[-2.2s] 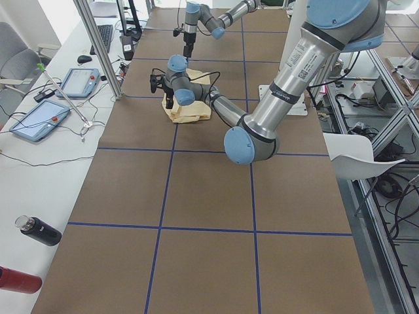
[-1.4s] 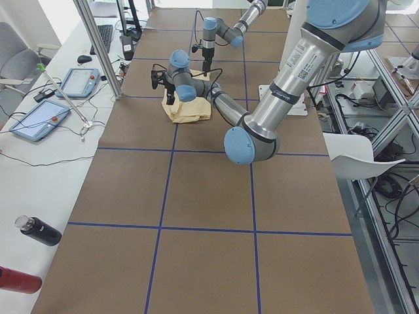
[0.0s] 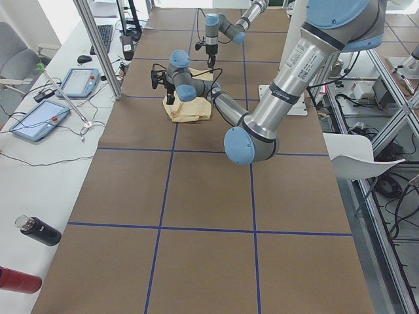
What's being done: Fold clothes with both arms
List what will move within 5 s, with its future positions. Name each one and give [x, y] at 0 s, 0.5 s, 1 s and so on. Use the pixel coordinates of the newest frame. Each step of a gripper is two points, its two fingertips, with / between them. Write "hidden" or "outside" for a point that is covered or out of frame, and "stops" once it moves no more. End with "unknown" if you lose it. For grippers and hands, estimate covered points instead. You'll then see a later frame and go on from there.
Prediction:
pale yellow garment: [189, 96] [204, 92] [217, 89] [225, 87] stops
robot's left gripper: [168, 104]/[167, 89] [168, 105]/[167, 91] [168, 108]/[167, 93] [168, 108]/[167, 94] [175, 107]/[174, 92] [205, 107]/[204, 92] [225, 108]/[221, 95] [229, 112]/[226, 99] [233, 113]/[229, 102] [232, 109]/[231, 105] [230, 107]/[230, 106]
robot's right gripper: [213, 72]/[213, 72] [234, 70]/[234, 70] [250, 73]/[250, 73] [257, 69]/[257, 69] [255, 68]/[255, 65] [233, 62]/[236, 57] [217, 57]/[221, 54] [215, 57]/[219, 53] stops

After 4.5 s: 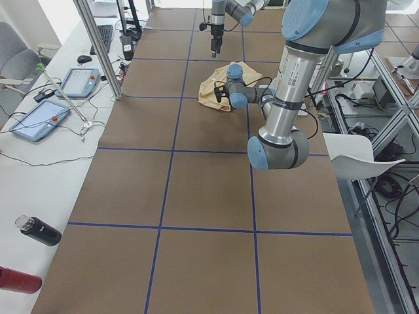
pale yellow garment: [229, 86] [227, 86] [225, 87] [220, 89] [214, 91] [209, 93] [203, 95] stops
robot's left gripper: [232, 109]/[231, 104] [230, 107]/[230, 106] [220, 104]/[220, 104] [206, 103]/[206, 103] [189, 102]/[189, 102] [175, 103]/[175, 103] [169, 104]/[169, 104] [166, 103]/[165, 99] [169, 110]/[167, 96] [176, 110]/[175, 96] [178, 109]/[178, 94]
robot's right gripper: [214, 57]/[218, 54] [214, 58]/[218, 54] [214, 58]/[218, 54] [214, 58]/[218, 54] [214, 57]/[218, 54] [213, 57]/[217, 54] [213, 58]/[217, 54] [212, 58]/[216, 54] [214, 69]/[215, 63] [217, 81]/[215, 73] [219, 88]/[216, 79]

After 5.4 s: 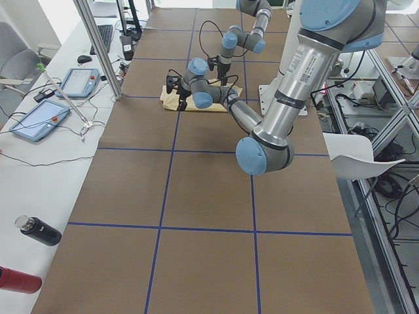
robot's right gripper: [221, 88]/[219, 79] [222, 87]/[220, 79] [224, 81]/[221, 74] [224, 77]/[221, 70] [223, 78]/[220, 72] [226, 83]/[222, 77] [228, 86]/[225, 79] [229, 87]/[225, 80] [229, 87]/[225, 80] [227, 85]/[224, 78] [225, 83]/[222, 76]

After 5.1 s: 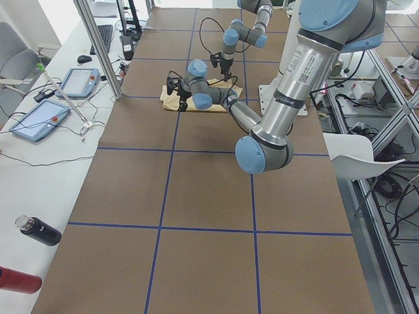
robot's right gripper: [225, 81]/[222, 74] [223, 79]/[220, 73] [215, 82]/[213, 77] [211, 84]/[209, 79] [212, 86]/[209, 80] [213, 86]/[211, 82] [213, 85]/[212, 84] [213, 84]/[213, 84] [215, 79]/[215, 79] [215, 78]/[214, 77] [205, 81]/[202, 74]

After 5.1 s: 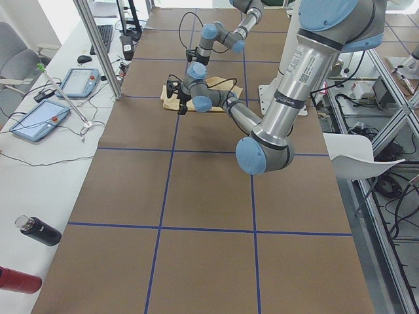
robot's right gripper: [199, 83]/[197, 74] [185, 89]/[183, 79] [186, 87]/[183, 79] [188, 87]/[185, 79] [185, 89]/[183, 80] [184, 88]/[182, 79] [180, 82]/[178, 73] [177, 78]/[174, 69] [181, 81]/[178, 73] [188, 85]/[185, 77] [190, 85]/[186, 76]

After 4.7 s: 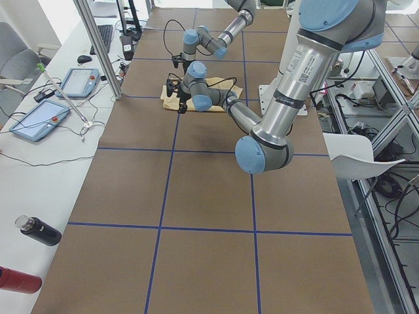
robot's left gripper: [179, 112]/[178, 98] [179, 112]/[178, 98] [179, 112]/[178, 98] [179, 110]/[179, 96] [180, 105]/[179, 91] stops
robot's right gripper: [189, 85]/[186, 77] [187, 82]/[185, 73] [185, 78]/[182, 70] [183, 77]/[180, 69] [184, 78]/[181, 69] [181, 77]/[179, 69] [178, 78]/[177, 71] [178, 81]/[177, 77] [178, 81]/[178, 78] [178, 79]/[178, 79] [175, 75]/[175, 75]

